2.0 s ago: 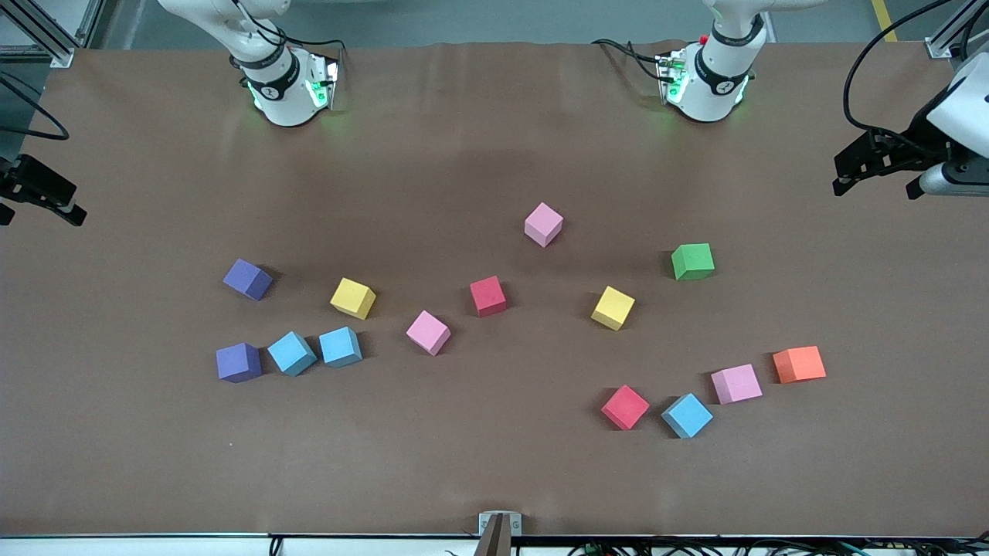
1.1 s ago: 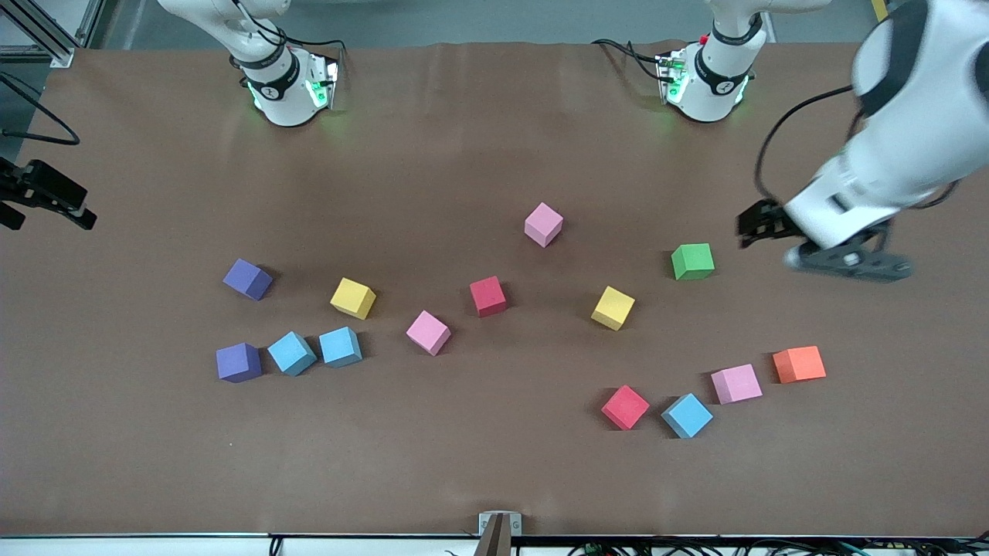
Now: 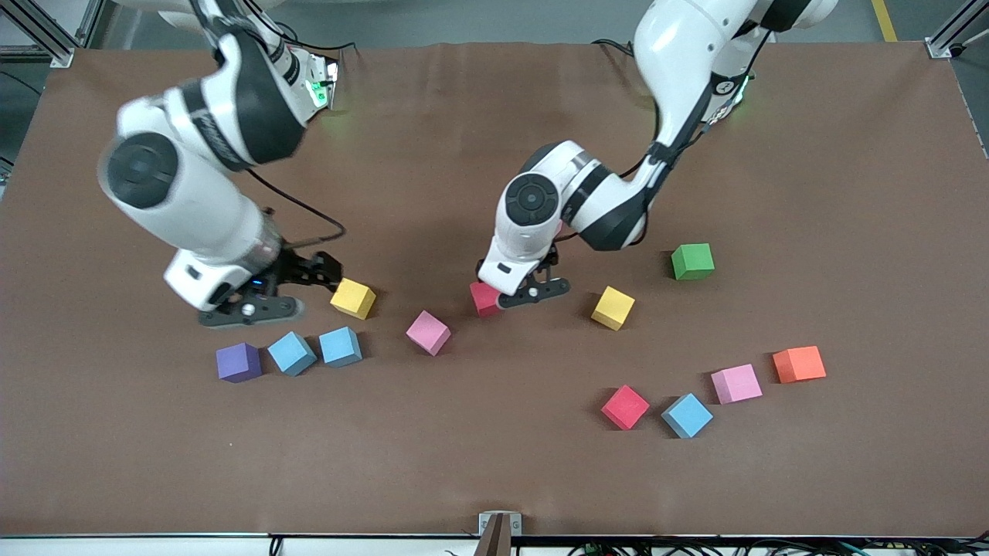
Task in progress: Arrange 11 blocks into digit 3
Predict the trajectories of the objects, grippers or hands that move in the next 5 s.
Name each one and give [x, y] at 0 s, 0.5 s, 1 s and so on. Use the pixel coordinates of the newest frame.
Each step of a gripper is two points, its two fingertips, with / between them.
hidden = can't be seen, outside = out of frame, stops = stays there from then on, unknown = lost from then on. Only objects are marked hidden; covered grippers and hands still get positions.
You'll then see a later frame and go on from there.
red cube: [488, 295] [488, 295] [488, 295] hidden [493, 241] [490, 222] [492, 214] stops
pink cube: [428, 332] [428, 332] [428, 332] [428, 332] [429, 336] [431, 337] [432, 338] [425, 345] [401, 351] [386, 347] [389, 335]
robot's left gripper: [492, 281]/[534, 270] [473, 298]/[512, 288] [474, 305]/[508, 296] [479, 303]/[502, 299] [485, 257]/[507, 255] [477, 222]/[499, 222] [479, 214]/[500, 215] [480, 213]/[505, 215] [467, 213]/[505, 215] [495, 217]/[537, 212] [527, 230]/[561, 211]
robot's right gripper: [280, 295]/[335, 288] [374, 313]/[418, 326] [391, 319]/[427, 339] [400, 315]/[434, 337] [411, 319]/[445, 339] [408, 323]/[442, 344] [418, 328]/[441, 342] [416, 337]/[437, 349] [382, 345]/[405, 357] [363, 342]/[386, 355] [363, 338]/[385, 352]

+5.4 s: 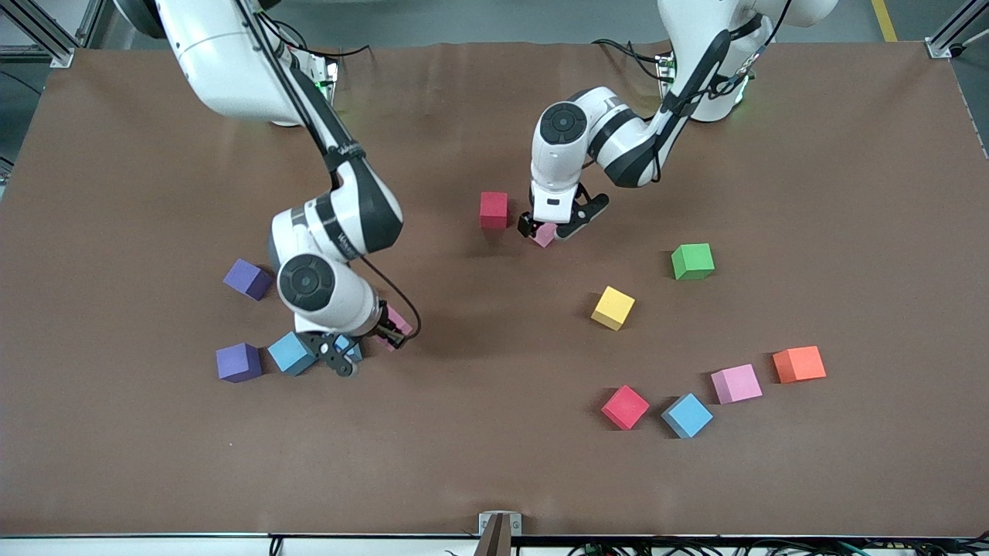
pink cube: [391, 326] [418, 277] [442, 234] [451, 219] [458, 214] [462, 210] stops
pink cube: [542, 224] [542, 226] [539, 228] [529, 221] [523, 214] stops
robot's left gripper: [532, 235]/[562, 212] [537, 238]/[558, 216] [535, 238]/[547, 221] [534, 233]/[536, 213] [527, 221]/[524, 202] stops
robot's right gripper: [378, 318]/[398, 336] [421, 259]/[432, 280] [439, 221]/[442, 243] [451, 207]/[451, 229] [457, 203]/[457, 224] [462, 198]/[462, 219] [463, 198]/[463, 219] [466, 199]/[466, 220] [466, 196]/[466, 221] [469, 188]/[470, 223] [464, 182]/[464, 219]

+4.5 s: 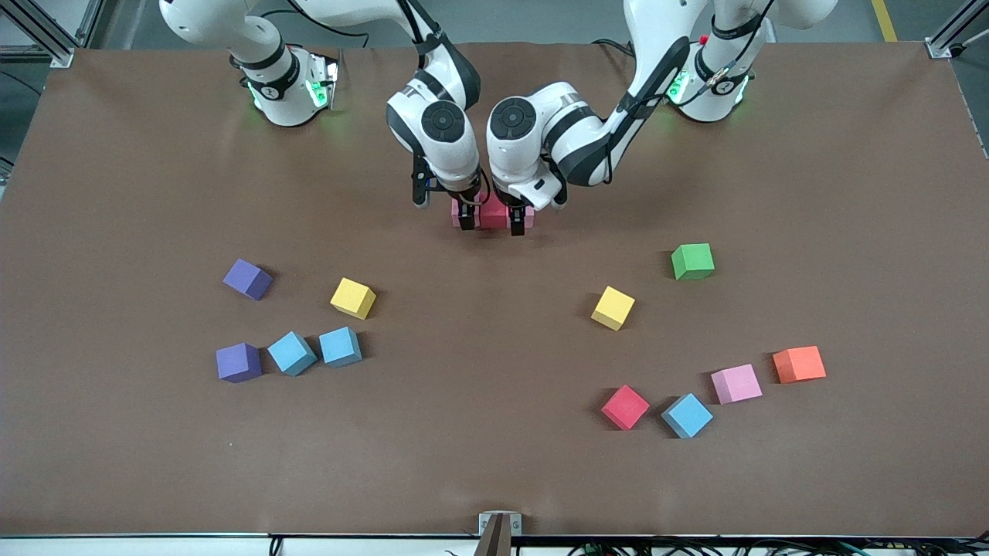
yellow cube: [352, 298] [352, 298] [352, 298] [352, 298] [352, 298] [352, 298] [354, 298] [356, 298] [363, 297] [394, 284] [426, 270]
yellow cube: [613, 307] [613, 307] [613, 307] [613, 307] [613, 307] [613, 307] [612, 309] [613, 323] [644, 332] stops
robot's left gripper: [517, 230]/[515, 193] [518, 238]/[517, 200] [538, 277]/[543, 236] [601, 315]/[615, 274] [606, 322]/[622, 285] [615, 327]/[629, 289] [611, 324]/[621, 299] [613, 340]/[623, 318] [646, 350]/[659, 328] [675, 360]/[688, 336] [667, 355]/[682, 333]
robot's right gripper: [469, 188]/[470, 223] [465, 182]/[465, 219] [405, 202]/[416, 242] [336, 245]/[367, 273] [308, 289]/[342, 311] [323, 309]/[359, 323] [325, 300]/[362, 313] [331, 296]/[366, 308] [347, 296]/[370, 303] [390, 296]/[414, 297] [434, 275]/[458, 273]

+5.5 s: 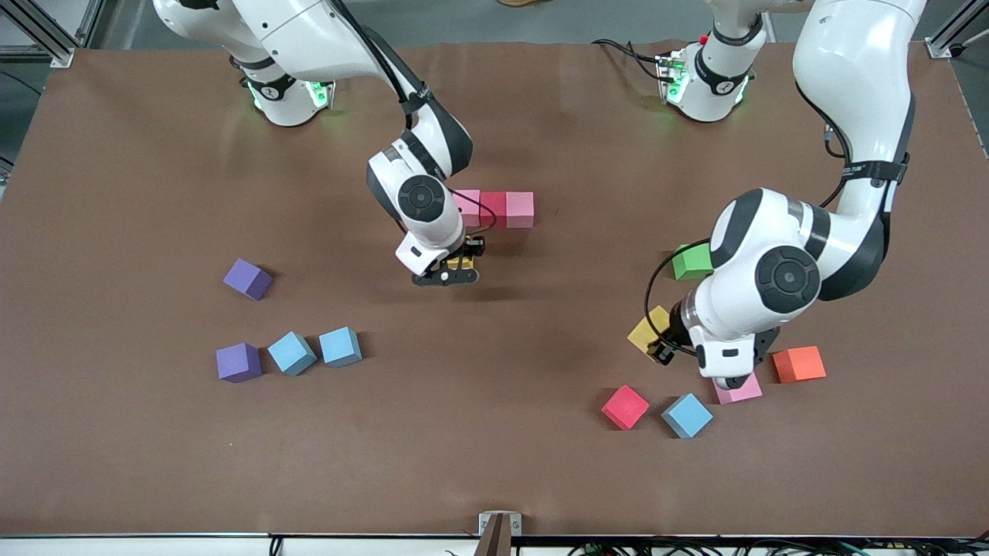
yellow cube: [651, 330] [639, 324] [628, 317] [619, 311] [620, 309] [636, 309] [643, 308] [640, 307] [636, 305] stops
robot's left gripper: [653, 348]/[669, 327] [637, 339]/[655, 319] [611, 329]/[631, 311] [617, 326]/[637, 309] [615, 323]/[635, 305] [622, 322]/[642, 303] [644, 326]/[663, 305] [641, 324]/[660, 304] [637, 323]/[657, 303] stops

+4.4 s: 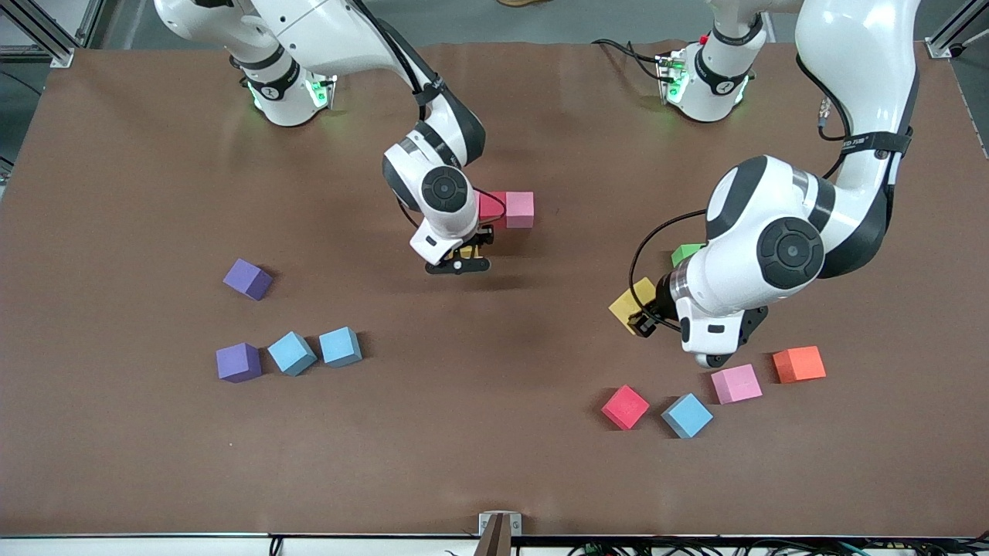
yellow cube: [634, 304] [637, 301] [638, 292] [638, 289] [643, 292] [656, 300] [666, 304] [673, 304] [642, 289] stops
light blue cube: [340, 346] [340, 346] [340, 346] [340, 346] [340, 346] [340, 346] [341, 347] [344, 347] [382, 342] [436, 323] [451, 311]
robot's left gripper: [634, 321]/[653, 301] [637, 317]/[656, 297] [637, 308]/[657, 288] [637, 306]/[658, 287] [644, 310]/[665, 290] [657, 316]/[676, 295] [665, 319]/[685, 298] [673, 320]/[693, 298] [637, 304]/[659, 284] stops
robot's right gripper: [446, 246]/[477, 244] [436, 251]/[477, 249] [362, 295]/[407, 291] [308, 359]/[351, 340] [299, 379]/[338, 359] [310, 377]/[349, 358] [322, 362]/[358, 342] [330, 355]/[356, 341] [367, 348]/[394, 340] [421, 321]/[448, 319] [436, 305]/[462, 305]

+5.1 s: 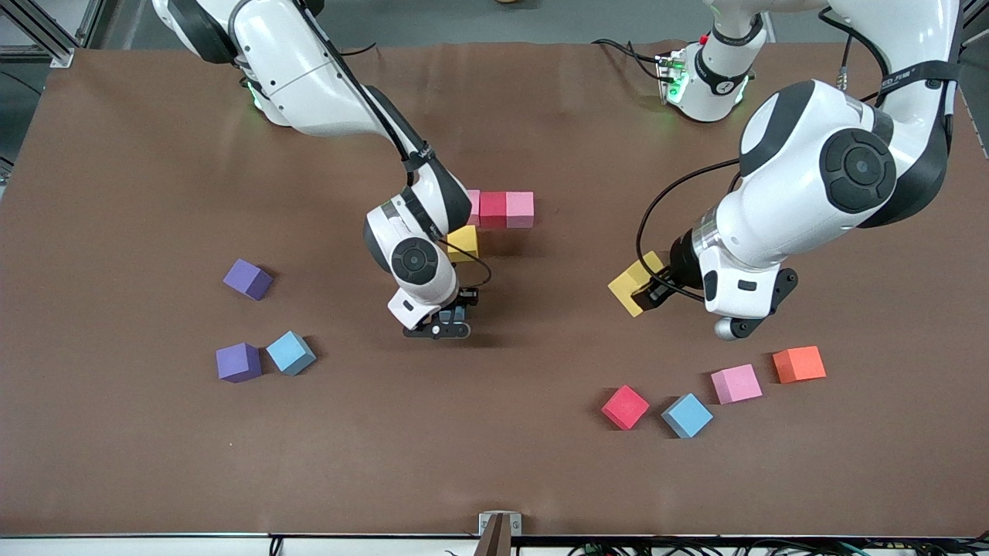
yellow cube: [638, 283] [640, 267] [641, 261] [640, 257] [623, 252] [595, 247] [579, 243] stops
light blue cube: [453, 309] [459, 293] [462, 286] [464, 280] [466, 277] [467, 276] stops
robot's left gripper: [637, 300]/[658, 280] [637, 283]/[659, 264] [638, 275]/[661, 256] [639, 273]/[662, 254] [622, 269]/[646, 251] [588, 264]/[612, 247] [572, 256]/[596, 240] stops
robot's right gripper: [437, 304]/[463, 304] [444, 290]/[470, 289] [447, 282]/[472, 281] [448, 278]/[474, 276] [449, 276]/[474, 274] [449, 275]/[474, 272] [450, 272]/[475, 269] [451, 270]/[476, 266] stops

